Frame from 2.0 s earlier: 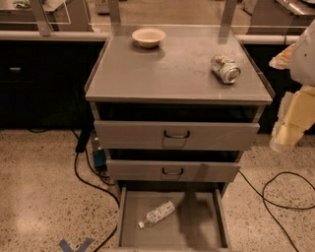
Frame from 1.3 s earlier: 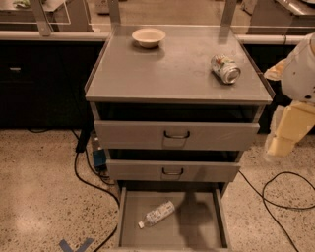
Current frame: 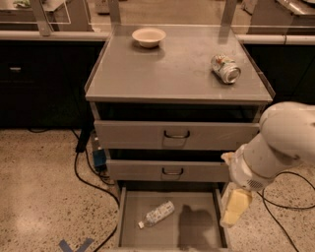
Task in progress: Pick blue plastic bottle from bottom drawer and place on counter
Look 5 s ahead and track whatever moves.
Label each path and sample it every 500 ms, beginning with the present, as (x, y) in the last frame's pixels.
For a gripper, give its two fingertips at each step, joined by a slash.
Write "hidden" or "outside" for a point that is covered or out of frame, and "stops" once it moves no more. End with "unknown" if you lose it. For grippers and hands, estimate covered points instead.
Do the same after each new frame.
robot gripper: (225, 225)/(222, 157) (216, 235)/(216, 170) (213, 237)/(214, 173) (202, 238)/(205, 181) (192, 237)/(195, 186) (189, 240)/(193, 192) (188, 241)/(192, 193) (180, 240)/(184, 197) (171, 238)/(174, 197) (164, 236)/(166, 197) (161, 236)/(162, 198)

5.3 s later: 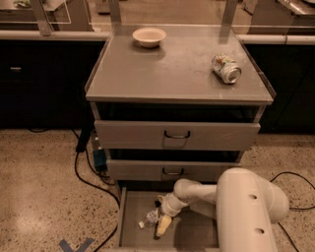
clear plastic bottle with white cap: (157, 214) (157, 214) (157, 214) (158, 215) (158, 219) (162, 231) (163, 234) (164, 229) stops
robot gripper: (158, 235)/(159, 198) (157, 236)/(157, 199) (156, 236)/(155, 200) (155, 238)/(154, 202) (154, 245)/(154, 207) (153, 245)/(155, 209) (153, 244)/(155, 213) (153, 236)/(157, 219) (153, 234)/(158, 221) stops

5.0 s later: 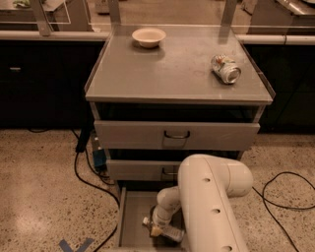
clear plastic bottle with white cap: (164, 230) (162, 223) (159, 217) (160, 216) (164, 213) (168, 197) (168, 188) (165, 178) (163, 160) (160, 142) (158, 133)
robot gripper: (154, 236)/(158, 222) (152, 230)/(156, 216) (150, 225)/(153, 209) (150, 224)/(154, 208) (153, 221)/(156, 204) (156, 205)/(159, 188) (155, 197)/(158, 179) (151, 188)/(155, 169) (148, 171)/(152, 151) (145, 154)/(148, 133) (144, 146)/(147, 125)

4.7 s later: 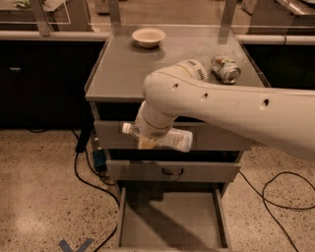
clear plastic bottle with white cap: (159, 136) (158, 127) (156, 106) (156, 85) (162, 65) (167, 62) (169, 66) (169, 69) (169, 72) (169, 73) (167, 76)
robot gripper: (144, 149)/(147, 127) (143, 141)/(146, 120) (142, 122)/(144, 100) (143, 102)/(144, 80) (150, 82)/(151, 60) (155, 77)/(155, 57) (157, 79)/(157, 60) (157, 81)/(157, 63) (157, 83)/(157, 65) (157, 85)/(157, 64) (164, 98)/(151, 55)

